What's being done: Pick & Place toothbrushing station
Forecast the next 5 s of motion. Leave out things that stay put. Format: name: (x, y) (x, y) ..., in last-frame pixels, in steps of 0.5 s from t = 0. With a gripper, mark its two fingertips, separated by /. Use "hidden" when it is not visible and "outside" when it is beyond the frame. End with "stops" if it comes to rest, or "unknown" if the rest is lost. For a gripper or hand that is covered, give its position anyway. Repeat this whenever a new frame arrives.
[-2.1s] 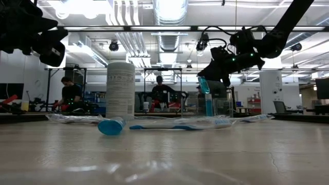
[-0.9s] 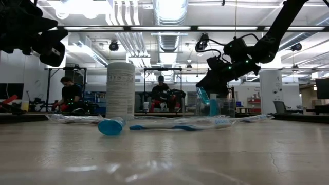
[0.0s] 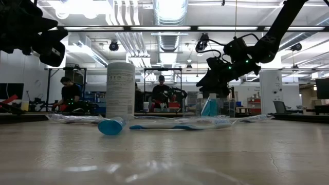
robot's right gripper: (196, 85)/(199, 89) (191, 58)/(192, 63) (188, 48)/(188, 53) (186, 39)/(187, 46) (188, 41)/(190, 49) (188, 41)/(192, 49) (187, 39)/(192, 47) (192, 44)/(197, 51) stops

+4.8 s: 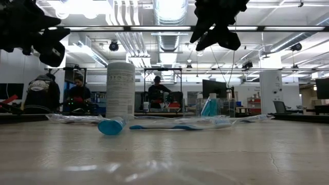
robot's left gripper: (69, 38)/(60, 29) (73, 34)/(68, 23) (78, 34)/(77, 25) (89, 46)/(95, 38) (107, 56)/(114, 49) (123, 63)/(132, 56) (113, 85)/(124, 80) (113, 106)/(124, 102) (112, 118)/(124, 115) (111, 123)/(123, 120) (116, 126)/(128, 123)

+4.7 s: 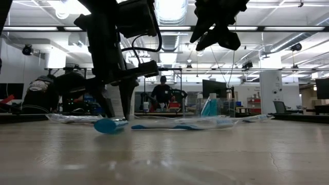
small blue mouthwash bottle: (111, 125) (117, 124) (123, 124) (129, 123) stops
wrapped blue and white toothbrush: (183, 124) (187, 124) (192, 124) (196, 123) stops
robot's left gripper: (114, 125)/(125, 123) (119, 124)/(130, 121) (131, 108)/(137, 106) (135, 104)/(136, 104) (139, 99)/(147, 95) (133, 101)/(150, 95) (126, 108)/(144, 103) (132, 106)/(146, 102) (132, 109)/(145, 106) (137, 116)/(149, 112) (137, 122)/(149, 117)

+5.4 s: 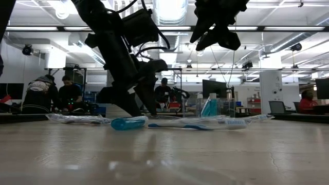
small blue mouthwash bottle: (129, 123) (129, 123) (129, 123) (129, 123) (128, 123) (127, 122) (127, 122) (128, 122) (141, 108) (160, 85) (170, 73)
wrapped blue and white toothbrush: (196, 123) (196, 123) (196, 123) (196, 123) (196, 123) (196, 123) (196, 123) (196, 123) (201, 123) (205, 123) (205, 123)
robot's left gripper: (141, 121)/(154, 115) (139, 122)/(152, 117) (139, 122)/(151, 117) (138, 127)/(150, 122) (139, 128)/(147, 125) (141, 126)/(148, 124) (142, 126)/(148, 123) (142, 126)/(148, 123) (157, 107)/(163, 104) (171, 68)/(176, 66) (179, 62)/(183, 60)

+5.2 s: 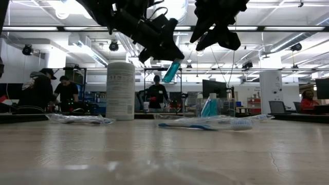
small blue mouthwash bottle: (172, 71) (172, 59) (171, 59) (175, 56) (194, 56) (211, 61) (209, 69) (207, 74) (205, 80) (205, 80) (203, 75)
robot's left gripper: (180, 59)/(184, 56) (182, 46)/(182, 42) (181, 45)/(180, 42) (182, 40)/(181, 36) (197, 47)/(197, 44) (218, 47)/(219, 45) (213, 56)/(214, 55) (211, 61)/(212, 59) (209, 67)/(210, 66) (209, 67)/(210, 65) (208, 57)/(209, 55)
robot's right gripper: (192, 43)/(196, 50) (191, 43)/(196, 50) (191, 42)/(196, 49) (180, 4)/(182, 14) (207, 1)/(208, 12) (235, 7)/(232, 18) (244, 8)/(241, 20) (244, 7)/(241, 19) (244, 7)/(241, 19) (242, 9)/(240, 20) (232, 12)/(233, 22)

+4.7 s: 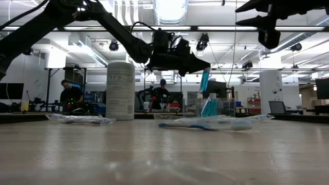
small blue mouthwash bottle: (206, 106) (206, 106) (206, 106) (206, 106) (206, 106) (206, 106) (206, 106) (206, 106) (192, 106) (187, 106) (183, 107)
small blue mouthwash bottle: (205, 80) (202, 71) (201, 69) (201, 69) (201, 69) (201, 69) (201, 69) (201, 69) (201, 69) (195, 71) (191, 65)
small blue mouthwash bottle: (213, 105) (213, 105) (213, 105) (213, 105) (213, 105) (213, 105) (213, 105) (213, 105) (199, 105) (193, 105) (190, 105)
clear plastic organizer: (210, 107) (210, 107) (210, 107) (210, 107) (210, 107) (210, 107) (210, 107) (210, 107) (194, 107) (188, 108) (185, 108)
robot's left gripper: (209, 65)/(210, 64) (206, 56)/(207, 54) (205, 56)/(206, 54) (206, 55)/(206, 53) (206, 56)/(206, 53) (206, 56)/(206, 53) (206, 56)/(206, 53) (206, 55)/(206, 53) (205, 56)/(206, 54) (200, 59)/(201, 57) (199, 58)/(200, 56)
robot's right gripper: (235, 13)/(235, 23) (231, 14)/(232, 23) (235, 38)/(239, 44) (239, 60)/(245, 65) (242, 76)/(248, 80) (241, 91)/(247, 94) (228, 97)/(233, 101) (226, 103)/(232, 107) (209, 101)/(214, 104) (203, 104)/(209, 107) (199, 101)/(205, 104)

